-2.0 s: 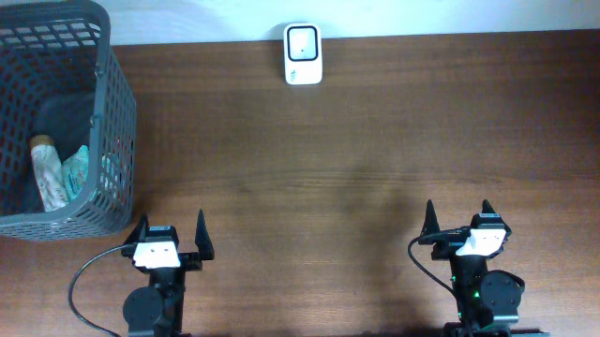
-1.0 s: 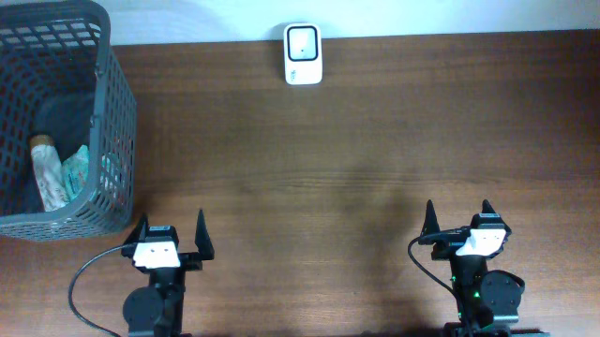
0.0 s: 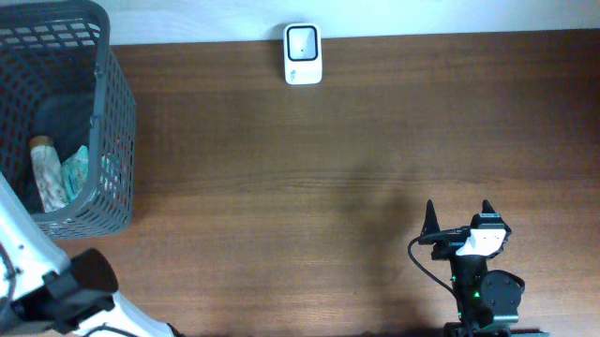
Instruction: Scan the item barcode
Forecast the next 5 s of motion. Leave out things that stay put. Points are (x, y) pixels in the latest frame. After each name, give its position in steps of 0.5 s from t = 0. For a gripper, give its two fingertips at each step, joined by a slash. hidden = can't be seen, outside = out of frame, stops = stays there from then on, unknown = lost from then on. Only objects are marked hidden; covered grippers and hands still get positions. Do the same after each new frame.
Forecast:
white tube with gold cap: (49, 175) (49, 175) (49, 175) (40, 154) (19, 102) (82, 85) (273, 119) (322, 140) stops
robot's left gripper: outside outside/(2, 129) (6, 176)/(46, 161) (24, 180)/(57, 169) (43, 172)/(44, 171) (40, 10)/(41, 9) (297, 96)/(299, 95) (306, 121)/(339, 123) outside (24, 166)/(64, 136) (66, 191)/(99, 173)

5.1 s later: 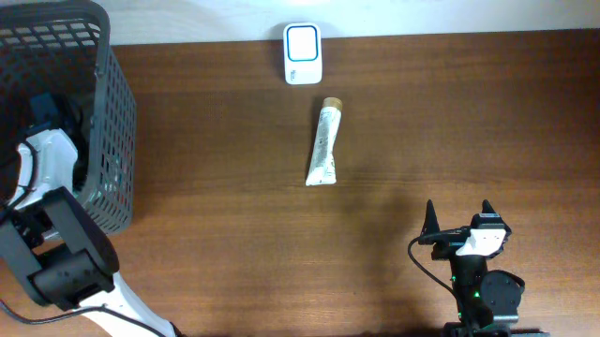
teal soft packet: hidden (35, 101) (174, 30) (280, 146) (284, 156) stops
small green tissue pack: (108, 171) (108, 171) (108, 171) (108, 171) (108, 171) (108, 171) (108, 171) (108, 171) hidden (189, 26) (243, 130)
robot's left gripper: (70, 190)/(95, 176) (11, 103)/(11, 103) (168, 38)/(168, 38) (277, 147)/(281, 146) outside outside (61, 169)/(93, 150) (99, 181)/(118, 172) outside (190, 42)/(191, 42) (226, 142)/(268, 137)

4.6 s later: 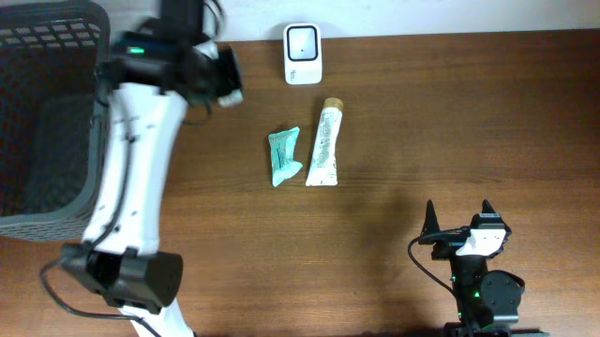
small green tissue pack: (228, 90) (248, 144) (255, 162) stops
red snack bar: hidden hidden hidden (112, 174) (112, 174) (108, 178) (104, 182) (103, 183) (76, 143) (70, 87) (206, 110)
robot's left gripper: (226, 89)/(228, 89) (222, 108)/(270, 103) outside (41, 161)/(72, 139) (82, 183)/(114, 166) (93, 190)/(118, 178) (37, 126)/(48, 120) (81, 175)/(111, 166) (98, 183)/(107, 181) outside (198, 38)/(198, 38)

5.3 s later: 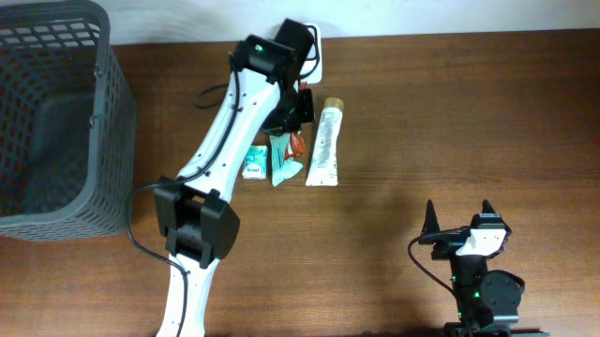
white tube with gold cap: (324, 143) (324, 143) (324, 143) (324, 143) (324, 143) (324, 143) (391, 134) (412, 155) (399, 164) (397, 164) (361, 106)
red snack bar: (296, 125) (301, 141) (302, 144) stops
robot's left gripper: (295, 129)/(295, 129) (291, 136)/(312, 132) (63, 60)/(113, 23) outside stops
robot's right gripper: (432, 203)/(481, 202) (432, 203)/(481, 202) (432, 203)/(482, 202) (432, 221)/(475, 188) (384, 97)/(419, 93) (314, 148)/(334, 154) (391, 139)/(391, 139) (379, 170)/(397, 168) (375, 113)/(423, 120) (393, 144)/(429, 151) (384, 144)/(384, 144)

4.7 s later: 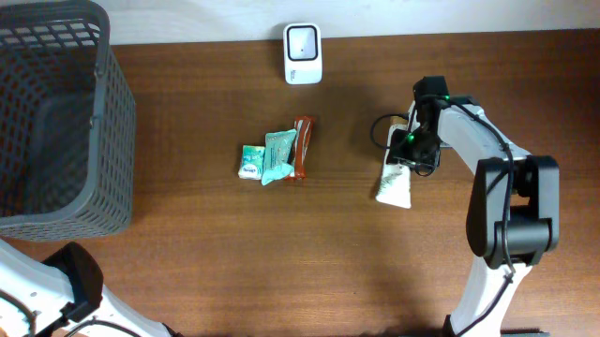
white tube with gold cap: (397, 164) (330, 55) (305, 40) (408, 91) (512, 141) (574, 171) stops
red snack bar: (300, 148) (300, 148) (300, 148) (300, 148) (300, 148) (300, 148) (298, 149) (362, 136) (386, 163) stops
robot's right gripper: (388, 163)/(408, 167) (341, 39)/(341, 39) (306, 42)/(307, 42) (569, 129)/(569, 130) (538, 83)/(555, 115) (295, 136)/(321, 144) (296, 151)/(312, 155) (348, 141)/(348, 141) (399, 167)/(402, 166) (384, 122)/(428, 129) (390, 121)/(433, 128)

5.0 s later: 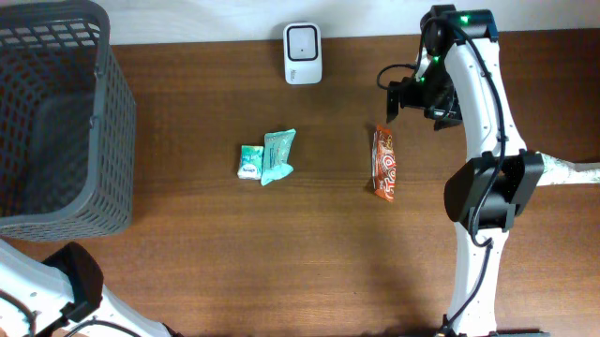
red snack bar: (383, 163) (383, 163) (383, 163) (383, 163) (383, 163) (383, 163) (378, 165) (366, 133) (319, 62) (441, 79) (550, 127)
robot's right gripper: (390, 121)/(433, 128) (382, 113)/(424, 121) (381, 115)/(422, 123) (380, 114)/(421, 122) (387, 104)/(426, 119) (397, 100)/(433, 113) (369, 165)/(394, 169) (369, 161)/(369, 161) (303, 8)/(303, 8) (449, 59)/(449, 59) (574, 131)/(590, 148)

